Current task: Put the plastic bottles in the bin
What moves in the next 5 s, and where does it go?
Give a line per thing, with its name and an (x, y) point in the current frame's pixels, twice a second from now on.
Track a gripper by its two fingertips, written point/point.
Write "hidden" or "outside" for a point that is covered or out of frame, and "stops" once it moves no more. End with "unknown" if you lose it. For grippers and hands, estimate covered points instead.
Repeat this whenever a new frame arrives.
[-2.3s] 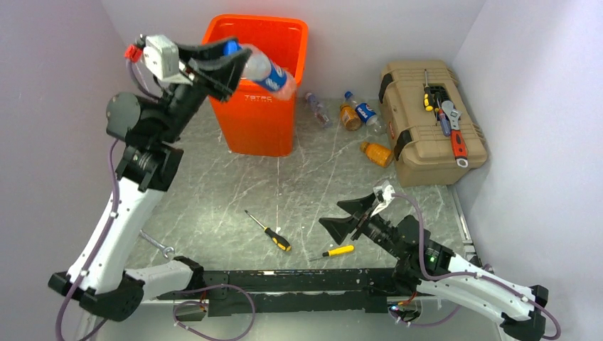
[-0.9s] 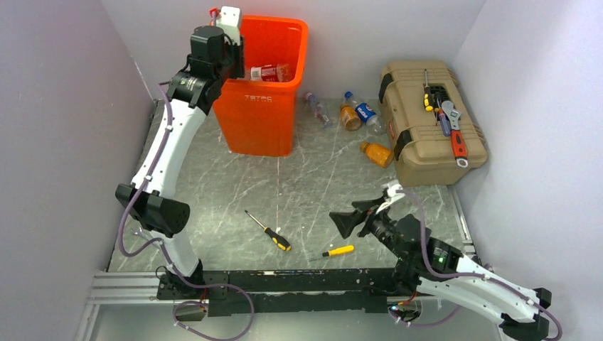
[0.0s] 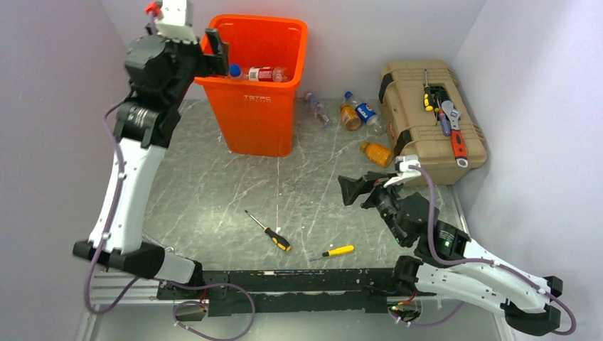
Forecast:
clear bottle with blue label: (236, 77) hidden hidden hidden hidden (245, 72) (241, 74) (238, 76) (239, 76) (238, 75) (248, 71)
robot's left gripper: (191, 40)/(227, 44) (175, 104)/(210, 105) (212, 47)/(243, 51) (231, 70)/(250, 72) (229, 63)/(238, 63) (227, 57)/(234, 55) (200, 53)/(228, 48) (203, 51)/(225, 54) (210, 67)/(235, 69) (208, 64)/(218, 64) (214, 60)/(223, 58)
robot's right gripper: (339, 176)/(367, 171) (321, 165)/(350, 162) (326, 167)/(352, 165) (330, 170)/(356, 168) (332, 171)/(358, 168) stops

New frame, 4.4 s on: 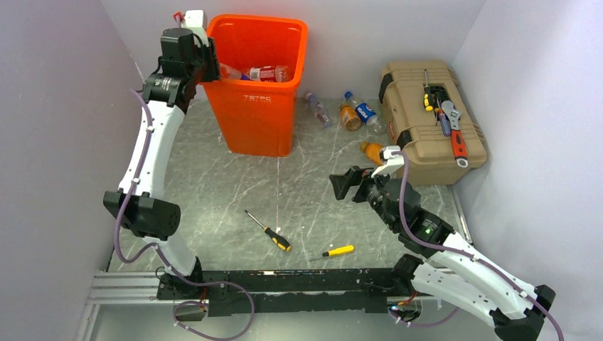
clear bottle with blue label: (237, 75) (247, 71) (256, 73) (265, 76) stops
orange bottle with narrow cap: (378, 154) (378, 154) (378, 154) (378, 154) hidden hidden hidden hidden (369, 152) (369, 150) (364, 144)
robot's left gripper: (207, 65)/(219, 65) (214, 59)/(223, 58) (215, 57)/(222, 54) (208, 65)/(233, 59) (203, 58)/(235, 61) (181, 141)/(213, 141) (202, 167)/(230, 165) (211, 168)/(237, 169) (215, 168)/(241, 170) stops
robot's right gripper: (331, 175)/(358, 172) (333, 174)/(360, 171) (334, 175)/(361, 172) (334, 175)/(361, 172) (333, 175)/(360, 173) (339, 166)/(366, 169) (347, 149)/(374, 153) (363, 150)/(388, 150) (355, 156)/(380, 160) (355, 148)/(379, 156) (351, 133)/(375, 139)

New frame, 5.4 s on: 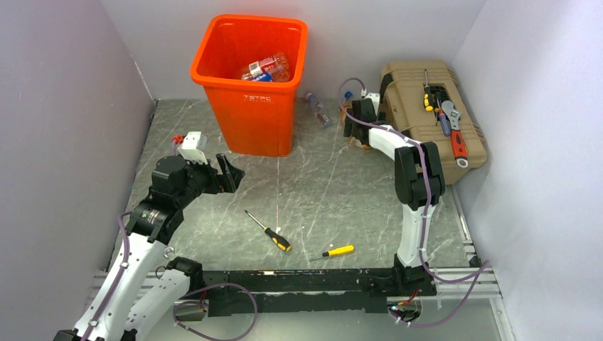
orange bottle with narrow cap: (363, 141) (345, 157) (353, 176) (354, 182) (355, 185) (357, 185) (356, 181) (344, 178) (333, 180) (325, 187) (323, 189)
robot's left gripper: (218, 170)/(243, 171) (220, 170)/(245, 172) (222, 170)/(246, 172) (223, 171)/(247, 172) (222, 171)/(247, 173) (223, 171)/(247, 173) (224, 171)/(248, 173) (224, 171)/(248, 173) (252, 171)/(266, 173) (305, 174)/(314, 189) (314, 169)/(322, 180)
robot's right gripper: (352, 133)/(373, 135) (335, 149)/(354, 147) (335, 162)/(362, 164) (347, 167)/(364, 186) (353, 177)/(369, 197) (350, 181)/(368, 197) (348, 187)/(370, 197) (347, 188)/(367, 194) (324, 194)/(337, 184) (314, 202)/(323, 191) (311, 204)/(319, 193)

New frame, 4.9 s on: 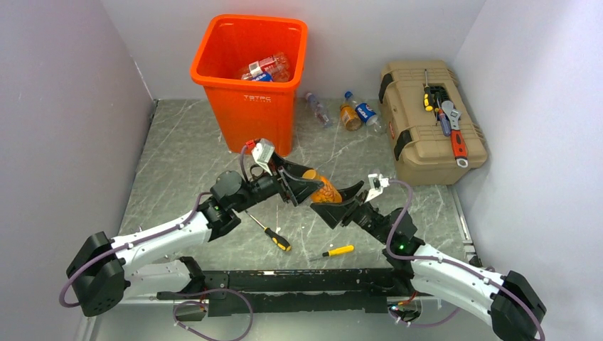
orange bottle with narrow cap: (323, 188) (320, 189) (318, 193) (316, 197) (295, 146) (258, 94) (227, 65) (238, 55) (242, 56) hidden hidden
robot's left gripper: (313, 169)/(323, 182) (315, 172)/(320, 179) (322, 181)/(326, 191) (323, 185)/(326, 192) (308, 154)/(316, 164) (251, 57)/(266, 64) (212, 36)/(225, 37) (224, 23)/(235, 24) (238, 53)/(248, 53) (248, 57)/(270, 62) (209, 31)/(239, 38)
robot's right gripper: (311, 203)/(319, 193) (307, 206)/(318, 193) (309, 214)/(316, 199) (307, 216)/(314, 202) (317, 206)/(334, 189) (330, 198)/(352, 191) (334, 201)/(357, 195) (363, 186)/(384, 183) (357, 184)/(380, 182) (350, 184)/(375, 183) (344, 179)/(371, 177)

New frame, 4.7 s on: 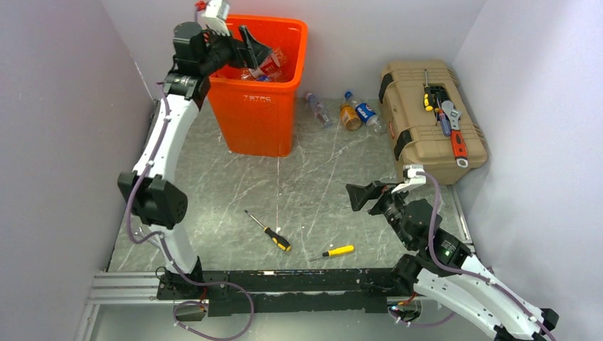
orange bottle with wide gold cap: (350, 117) (350, 117) (350, 117) (350, 117) (350, 117) hidden hidden hidden (343, 144) (337, 180) (335, 195)
robot's left gripper: (249, 45)/(271, 49) (158, 72)/(196, 74) (183, 165)/(212, 159) (193, 165)/(220, 160) (198, 166)/(225, 162) (201, 166)/(227, 162) (201, 166)/(227, 162) (202, 166)/(228, 163) (203, 166)/(229, 163) (206, 167)/(231, 163) (208, 168)/(233, 164)
robot's right gripper: (347, 184)/(373, 182) (341, 172)/(370, 171) (333, 152)/(358, 156) (334, 118)/(358, 122) (341, 113)/(363, 116) (338, 124)/(359, 126) (340, 123)/(358, 125) (341, 125)/(357, 127) (337, 148)/(354, 153) (331, 190)/(350, 192) (323, 201)/(346, 199)

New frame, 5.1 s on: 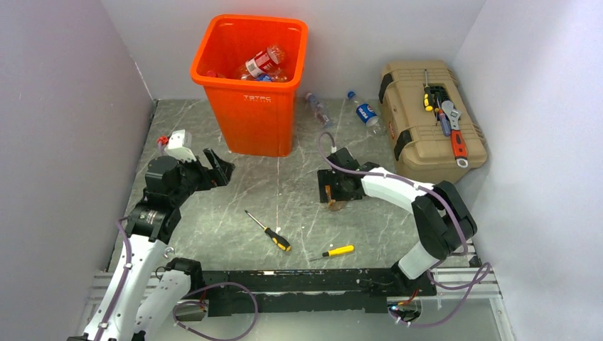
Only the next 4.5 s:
orange bottle with wide gold cap: (334, 196) (334, 197) (330, 198) (310, 200) (306, 198) (300, 198) (293, 201) (292, 200) (285, 193) (273, 173)
robot's left gripper: (208, 168)/(233, 165) (208, 168)/(233, 165) (211, 165)/(235, 163) (254, 145)/(265, 157) (295, 164)/(303, 189) (295, 177)/(301, 201) (294, 176)/(299, 200) (298, 187)/(300, 198) (292, 180)/(296, 192) (274, 164)/(281, 175)
robot's right gripper: (322, 200)/(346, 199) (321, 206)/(342, 202) (318, 200)/(334, 194) (295, 218)/(304, 200) (293, 210)/(304, 191) (285, 214)/(295, 196) (279, 218)/(289, 199) (279, 217)/(289, 199) (277, 216)/(295, 192) (303, 210)/(322, 193)

